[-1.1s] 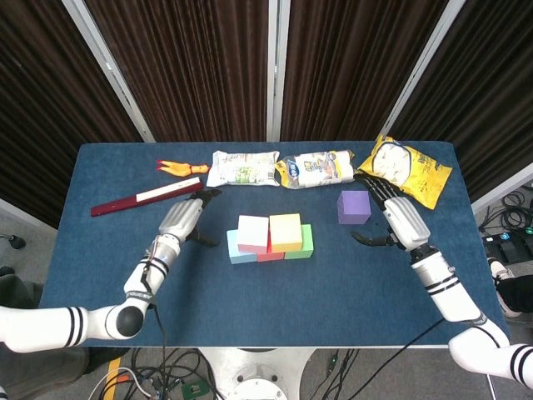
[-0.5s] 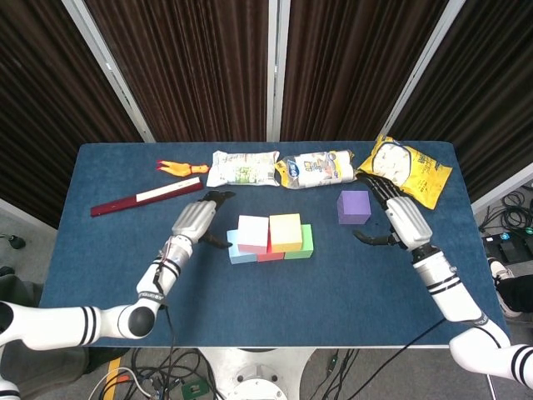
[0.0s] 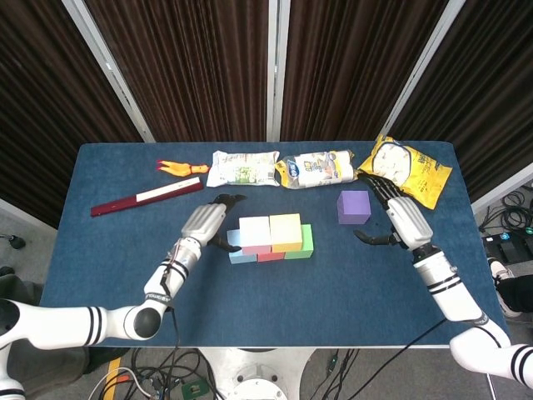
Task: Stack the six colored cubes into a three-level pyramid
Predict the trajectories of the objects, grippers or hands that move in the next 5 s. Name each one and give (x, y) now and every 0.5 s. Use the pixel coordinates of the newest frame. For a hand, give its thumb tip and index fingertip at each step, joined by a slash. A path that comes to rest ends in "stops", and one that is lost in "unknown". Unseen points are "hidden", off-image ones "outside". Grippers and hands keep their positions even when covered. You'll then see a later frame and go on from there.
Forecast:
purple cube: (354, 208) (354, 208) (354, 208) (354, 208) (354, 208) (353, 204) (343, 203) (317, 211) (284, 222) (276, 223) (274, 224)
left robot hand: (242, 248)/(247, 198) (242, 247)/(247, 197) (221, 240)/(225, 188) (188, 235)/(189, 180) (183, 239)/(183, 184) stops
right robot hand: (354, 231)/(358, 174) (356, 232)/(360, 174) (363, 233)/(364, 178) (369, 228)/(367, 180) (362, 219)/(361, 174) (356, 215)/(356, 180) (348, 217)/(345, 184) (325, 224)/(317, 189) (292, 234)/(280, 198) (283, 237)/(272, 201) (281, 237)/(270, 202)

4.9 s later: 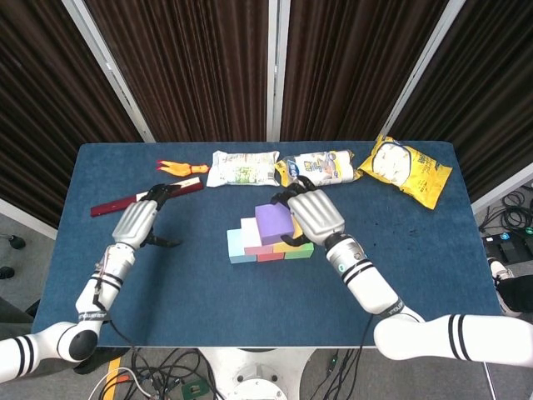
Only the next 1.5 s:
right robot hand: (281, 237)/(271, 202) (280, 237)/(269, 201) (281, 239)/(268, 193) (288, 240)/(274, 181)

